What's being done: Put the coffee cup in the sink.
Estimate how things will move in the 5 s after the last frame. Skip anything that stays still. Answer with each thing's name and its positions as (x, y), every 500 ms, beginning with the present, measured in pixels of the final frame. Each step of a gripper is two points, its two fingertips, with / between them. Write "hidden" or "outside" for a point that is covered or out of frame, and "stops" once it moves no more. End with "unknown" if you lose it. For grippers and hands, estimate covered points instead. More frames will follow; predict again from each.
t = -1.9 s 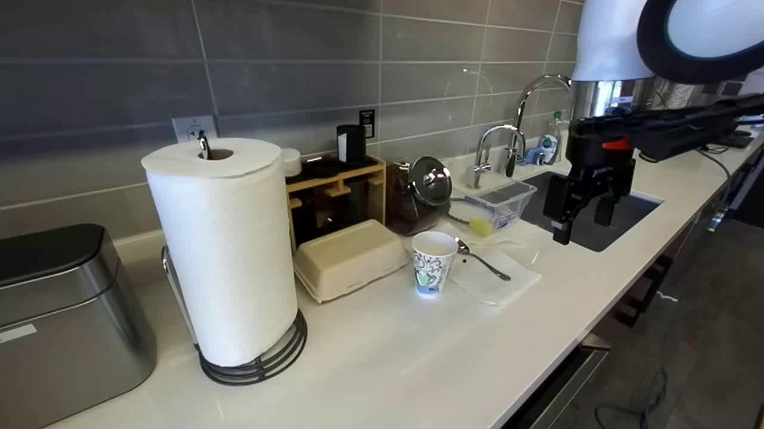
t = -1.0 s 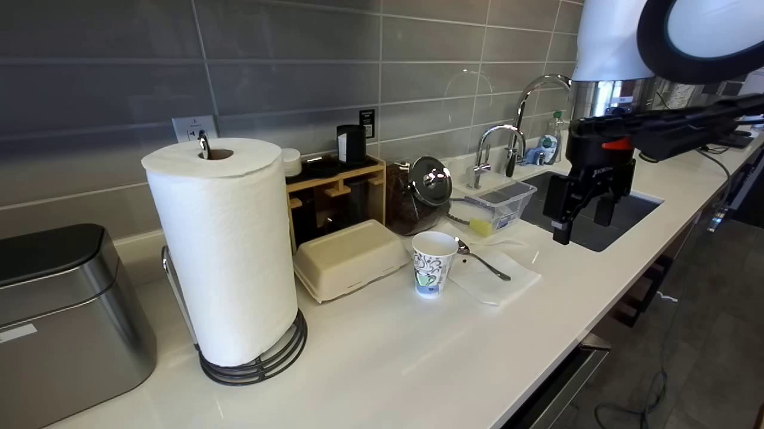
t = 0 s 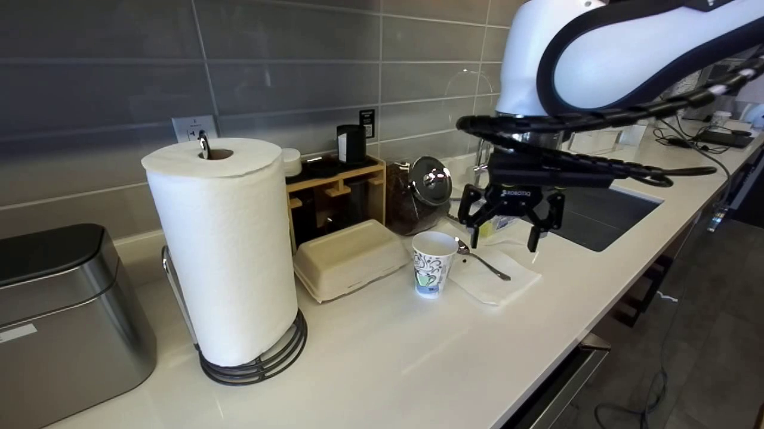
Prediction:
patterned paper coffee cup: (433, 263) (433, 263) (433, 263) (434, 262) (446, 253) (472, 228) (494, 208) (526, 185) (550, 167) (561, 159) (571, 151)
gripper: (531, 249)/(478, 247) (492, 253)/(445, 240) (474, 258)/(446, 250) (457, 254)/(454, 253) (472, 238)/(470, 238) (505, 204)/(504, 203) (510, 197)/(508, 196) (551, 172)/(550, 171) (581, 149)/(580, 149) (582, 148)/(581, 147) (587, 137)/(587, 136)

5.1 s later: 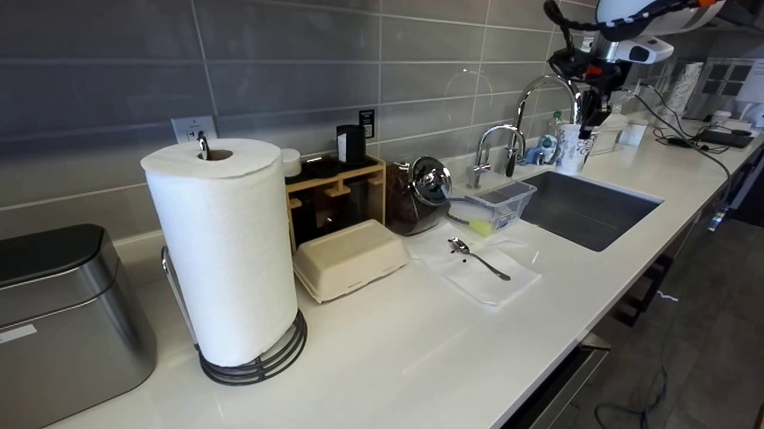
patterned paper coffee cup: (574, 149) (564, 164) (560, 175) (557, 184) (553, 197) (550, 210) (548, 221) stops
gripper: (585, 139)/(584, 138) (568, 156)/(568, 155) (566, 171)/(566, 170) (564, 171)/(564, 171) (554, 197)/(554, 196) (552, 214)/(552, 213) (550, 220)/(550, 219) (550, 221)/(550, 221) (549, 225)/(549, 224) (546, 220)/(547, 211) (562, 201)/(555, 190)

